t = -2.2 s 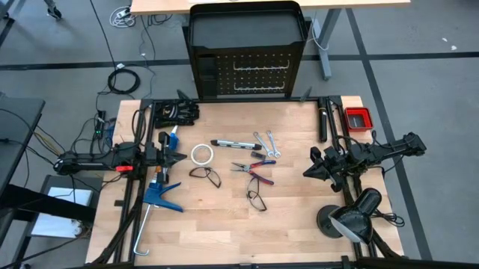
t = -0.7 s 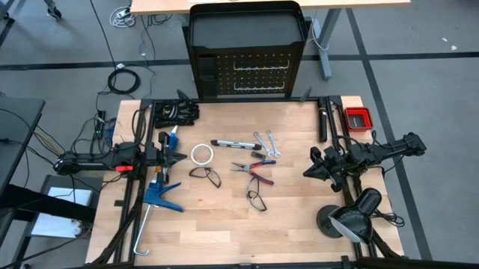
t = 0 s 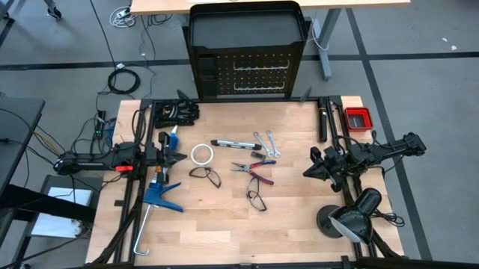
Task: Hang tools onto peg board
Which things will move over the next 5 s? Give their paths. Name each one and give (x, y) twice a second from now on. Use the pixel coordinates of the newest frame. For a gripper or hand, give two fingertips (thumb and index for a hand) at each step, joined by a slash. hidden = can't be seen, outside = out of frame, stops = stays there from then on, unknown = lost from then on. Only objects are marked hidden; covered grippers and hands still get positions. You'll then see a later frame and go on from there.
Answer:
robot's left gripper: (187, 157)/(187, 157) (183, 152)/(183, 153) (177, 146)/(177, 147) (175, 142)/(175, 143) (183, 135)/(183, 135) (201, 137)/(201, 138) (209, 137)/(212, 142) (210, 130)/(213, 135) (210, 131)/(213, 136) (205, 127)/(209, 132) (205, 127)/(209, 132)
robot's right gripper: (303, 175)/(303, 175) (304, 174)/(304, 173) (303, 164)/(302, 163) (303, 155)/(303, 154) (304, 136)/(305, 135) (286, 129)/(287, 128) (267, 132)/(268, 126) (252, 137)/(253, 131) (241, 146)/(241, 139) (238, 148)/(237, 137) (238, 150)/(237, 142)

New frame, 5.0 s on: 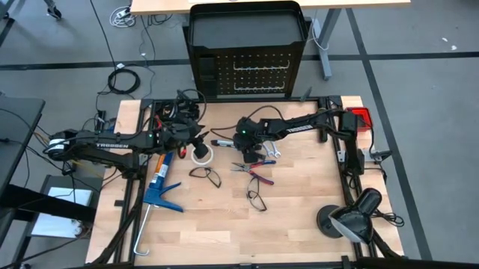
black and white marker: (236, 145) (237, 140) (235, 116) (250, 84) (259, 71) stops
hand on the right: outside outside outside (293, 268)/(298, 256) (300, 267)/(305, 247) (303, 264)/(307, 241) (304, 262)/(308, 238) (304, 263)/(308, 240) (302, 265)/(307, 243) outside outside
robot's left gripper: (205, 127)/(209, 132) (205, 126)/(209, 132) (205, 125)/(208, 130) (208, 123)/(211, 129) (212, 125)/(215, 131) (215, 127)/(218, 133) (215, 128)/(219, 134) (217, 132)/(220, 138) stops
robot's right gripper: (238, 150)/(237, 142) (239, 140)/(239, 137) (236, 119)/(236, 116) (252, 82)/(253, 79) (263, 71)/(263, 68) (263, 71)/(264, 67) (264, 74)/(265, 67) (263, 75)/(265, 67) (260, 83)/(262, 70) (253, 120)/(255, 104) (256, 154)/(254, 141)

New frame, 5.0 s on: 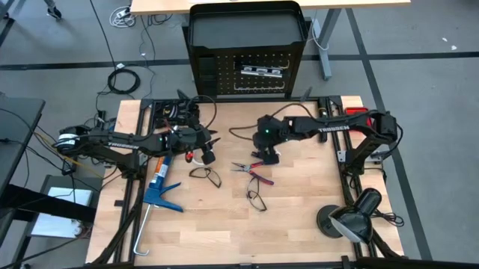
safety glasses: (206, 176) (206, 176) (206, 176) (206, 176) (207, 176) (217, 151) (207, 96) (202, 50) (200, 25) stops
hand on the left: outside outside outside outside outside outside outside outside (181, 251)/(162, 231) (180, 242)/(157, 220) (177, 237)/(151, 214)
robot's left gripper: (218, 132)/(220, 138) (215, 166)/(214, 172) (215, 166)/(214, 174) (218, 171)/(216, 178) (218, 171)/(217, 174) (222, 148)/(222, 148) (209, 79)/(209, 79) (202, 23)/(202, 23) (192, 1)/(192, 1) (190, 7)/(191, 7) (189, 8)/(194, 11)
robot's right gripper: (256, 154)/(254, 141) (257, 156)/(255, 144) (257, 154)/(255, 142) (257, 154)/(255, 142) (257, 154)/(255, 142) (258, 143)/(259, 131) (255, 139)/(258, 128) (251, 139)/(254, 128) stops

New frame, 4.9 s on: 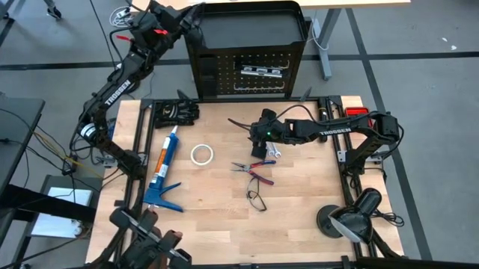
safety glasses: (196, 24) (204, 29) stops
safety glasses: (255, 196) (255, 196) (255, 196) (255, 196) (255, 196) (255, 196) (255, 192) (255, 173) (254, 155) (258, 128) (277, 77)
hand on the left: (178, 235)/(152, 211) (173, 247)/(146, 222) outside outside outside outside outside outside outside outside outside
robot's left gripper: (190, 8)/(194, 11) (187, 5)/(193, 10) (209, 47)/(211, 53) (219, 95)/(220, 98) (222, 117)/(223, 120) (221, 128)/(222, 131) (220, 129)/(221, 132) (219, 129)/(221, 132) (219, 129)/(220, 132) (219, 133)/(220, 136) (220, 134)/(221, 137)
robot's right gripper: (248, 138)/(251, 126) (248, 138)/(251, 127) (252, 138)/(254, 126) (262, 174)/(258, 163) (256, 183)/(251, 171) (252, 186)/(248, 176) (252, 182)/(249, 176) (253, 179)/(252, 178) (250, 174)/(250, 173) (265, 109)/(265, 109) (298, 62)/(298, 62)

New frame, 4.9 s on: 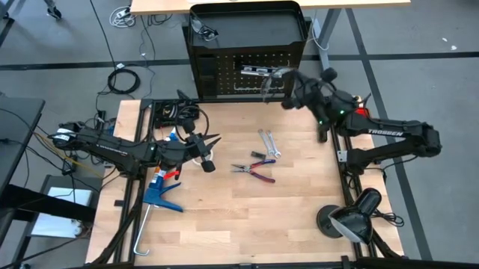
safety glasses: (275, 83) (283, 51) (285, 29) (285, 31) (278, 28) (269, 22) stops
robot's left gripper: (219, 134)/(221, 137) (220, 135)/(221, 137) (221, 137)/(222, 140) (221, 137)/(222, 140) (220, 137)/(222, 140) (220, 137)/(222, 140) (222, 142)/(223, 145) (235, 158)/(236, 161) (244, 166)/(244, 175) stops
robot's right gripper: (294, 68)/(294, 68) (302, 36)/(302, 36) (308, 16)/(308, 15) (306, 17)/(306, 17) (303, 20)/(307, 16) (301, 21)/(306, 16) (286, 47)/(290, 41) (275, 110)/(276, 105) (267, 135)/(268, 130) stops

